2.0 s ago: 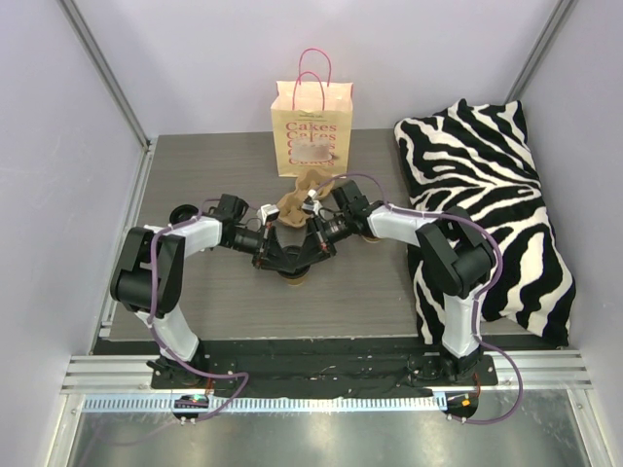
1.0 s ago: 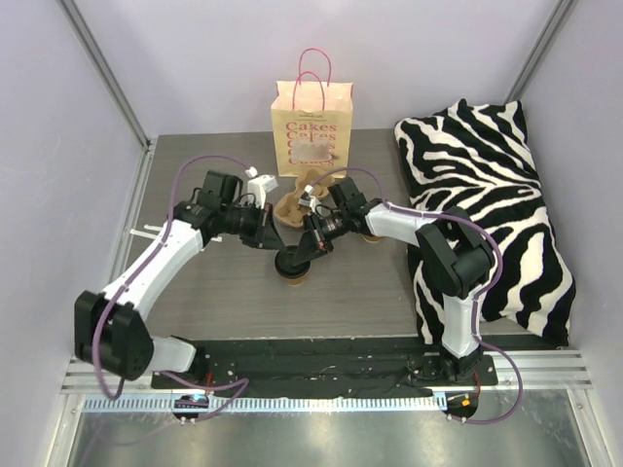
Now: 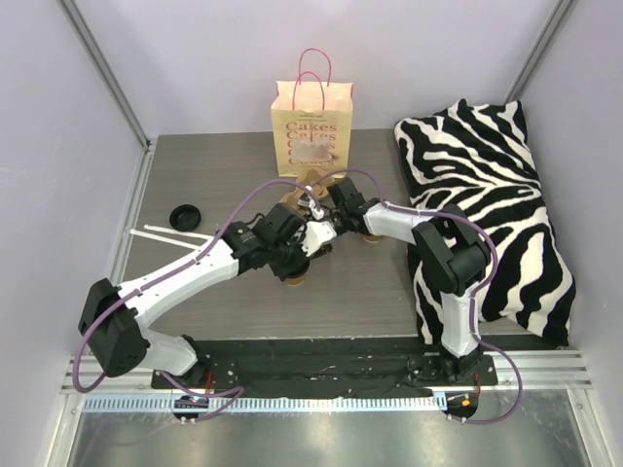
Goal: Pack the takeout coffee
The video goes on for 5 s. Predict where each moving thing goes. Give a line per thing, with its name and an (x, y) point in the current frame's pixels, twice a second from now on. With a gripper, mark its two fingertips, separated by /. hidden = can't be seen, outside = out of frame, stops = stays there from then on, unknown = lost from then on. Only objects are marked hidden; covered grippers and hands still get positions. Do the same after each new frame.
brown coffee cup with black lid: (293, 266) (296, 263) (295, 261) (295, 259) (294, 257) (294, 255) stops
robot's left gripper: (294, 268)/(294, 269) (300, 267)/(300, 267) (301, 266)/(301, 266) (283, 254)/(284, 255) (277, 244)/(278, 245) (285, 233)/(286, 234) (287, 237)/(288, 237) (291, 240)/(294, 241) (295, 245)/(297, 245) stops
robot's right gripper: (293, 264)/(293, 264) (293, 261)/(293, 261) (294, 260)/(294, 260) (294, 260)/(294, 260) (292, 254)/(293, 254) (296, 252)/(297, 252) (297, 251)/(297, 251) (296, 242)/(297, 242) (311, 240)/(313, 238) (298, 245)/(301, 241) (300, 258)/(303, 254)

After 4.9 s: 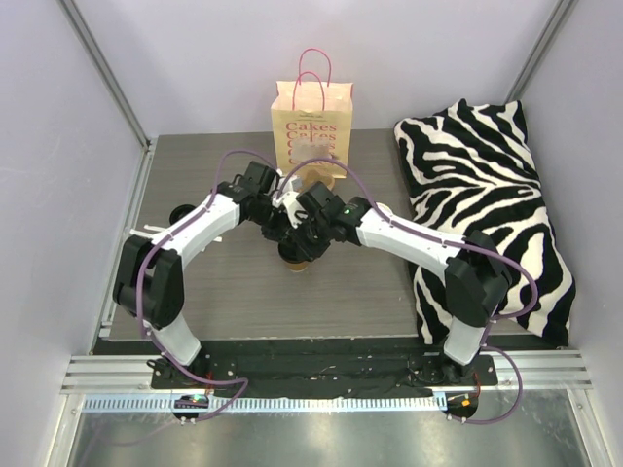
robot's right gripper: (300, 258)/(304, 254) (300, 254)/(303, 252) (302, 246)/(304, 244) (305, 253)/(307, 251) (302, 244)/(304, 242) (309, 257)/(311, 255) (304, 239)/(307, 235) (313, 263)/(315, 260) (303, 242)/(306, 239) (301, 247)/(304, 244) (297, 239)/(301, 236)

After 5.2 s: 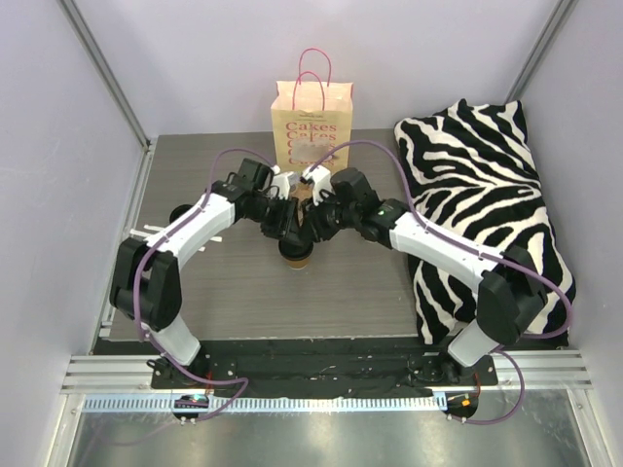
brown coffee cup with black lid: (296, 250) (294, 247) (282, 245) (247, 244) (245, 242) (246, 239) (252, 230) (245, 215) (231, 198) (223, 201) (222, 198)
robot's left gripper: (296, 241)/(304, 242) (265, 236)/(281, 233) (239, 234)/(257, 226) (225, 236)/(242, 227) (220, 243)/(239, 233) (226, 242)/(245, 232) (236, 236)/(246, 233) (230, 228)/(237, 228) (219, 196)/(224, 203) (214, 193)/(218, 202) (214, 192)/(222, 210)
robot's right gripper: (301, 233)/(306, 229) (304, 247)/(316, 239) (289, 252)/(303, 244) (271, 246)/(285, 240) (277, 249)/(290, 244) (269, 244)/(281, 239) (270, 247)/(281, 242) (271, 249)/(282, 245) (279, 219)/(290, 216) (298, 214)/(311, 211) (301, 213)/(315, 211)

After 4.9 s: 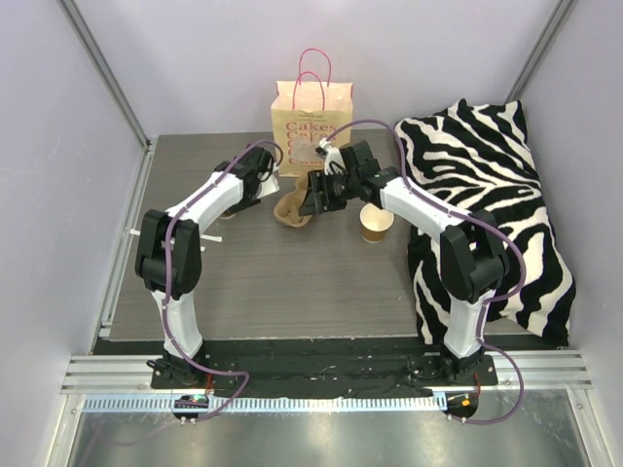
brown pulp cup carrier: (305, 197) (305, 197) (305, 197) (305, 197) (305, 198) (305, 203) (305, 209) (308, 218) stops
brown pulp cup carrier: (305, 199) (305, 199) (305, 199) (305, 199) (305, 200) (305, 205) (306, 211) (309, 220) stops
robot's left gripper: (215, 193)/(221, 208) (227, 154)/(247, 178) (297, 193)/(313, 203) (320, 197)/(327, 203) (319, 193)/(324, 198) (320, 196)/(320, 196) (318, 200)/(318, 200) (321, 208)/(321, 208) (322, 203)/(322, 203) stops
robot's right gripper: (301, 213)/(314, 211) (306, 208)/(320, 206) (343, 185)/(356, 185) (348, 191)/(361, 191) (348, 191)/(361, 192) (349, 192)/(361, 193) (345, 195)/(355, 196) (332, 197)/(338, 200) (328, 200)/(334, 203) (326, 200)/(331, 203) (324, 200)/(328, 203)

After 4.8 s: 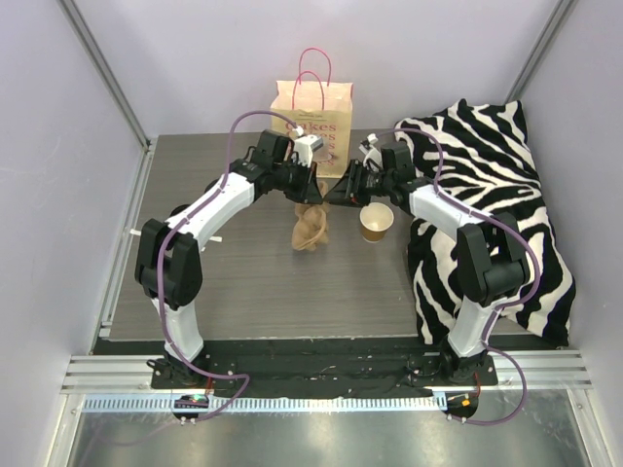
brown pulp cup carrier: (311, 217) (311, 217) (305, 223) (300, 228) (299, 232) (289, 224) (220, 180) (172, 155) (171, 165) (171, 174) (167, 176)
brown pulp cup carrier: (312, 220) (312, 221) (308, 226) (305, 232) (305, 238) (311, 246) (313, 244) (314, 241) (312, 242) (312, 245) (302, 254)
robot's left gripper: (323, 201)/(323, 201) (322, 203)/(322, 203) (320, 205)/(320, 205) (313, 214)/(313, 214) (313, 218)/(313, 219) (310, 211)/(310, 211) (266, 173)/(266, 173) (175, 133)/(175, 133) (168, 152)/(168, 152) (161, 156)/(180, 163) (145, 135)/(180, 141)
robot's right gripper: (324, 199)/(330, 202) (326, 203)/(328, 204) (327, 215)/(329, 216) (320, 220)/(329, 223) (312, 225)/(320, 232) (320, 235)/(320, 235) (322, 234)/(322, 234) (321, 229)/(321, 229) (319, 229)/(319, 229) (318, 232)/(318, 232) (311, 241)/(311, 241)

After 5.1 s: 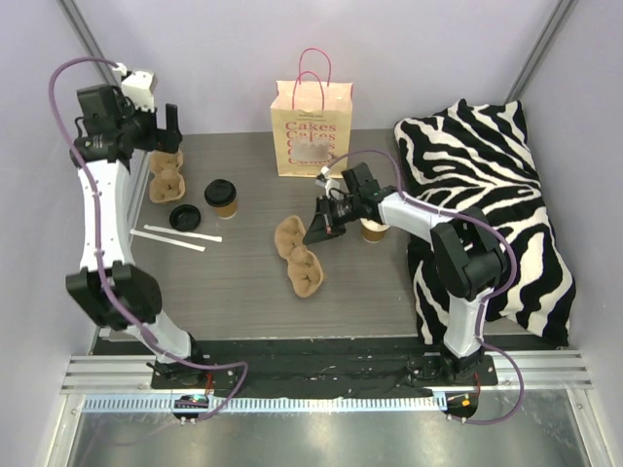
brown pulp cup carrier: (299, 256) (265, 259) (244, 262) (235, 263) stops
paper bag with pink handles: (311, 128) (311, 128) (311, 128) (311, 128) (311, 128) (309, 129) (312, 135) (292, 166) (299, 188) (302, 197) (302, 197)
robot's left gripper: (147, 131)/(182, 138) (201, 202)/(227, 205) (193, 194)/(222, 197) (201, 190)/(228, 192) (207, 186)/(232, 189) (199, 186)/(227, 188) (196, 186)/(225, 187) (195, 184)/(224, 182) (197, 186)/(226, 182) (217, 173)/(241, 168) (252, 152)/(273, 151)
robot's right gripper: (305, 242)/(305, 242) (276, 240)/(276, 240) (248, 250)/(250, 252) (268, 221)/(278, 223) (317, 94)/(341, 76) (317, 129)/(331, 113) (316, 129)/(316, 129) (296, 163)/(296, 163) (283, 204)/(304, 177) (311, 140)/(338, 118) (346, 147)/(372, 133)

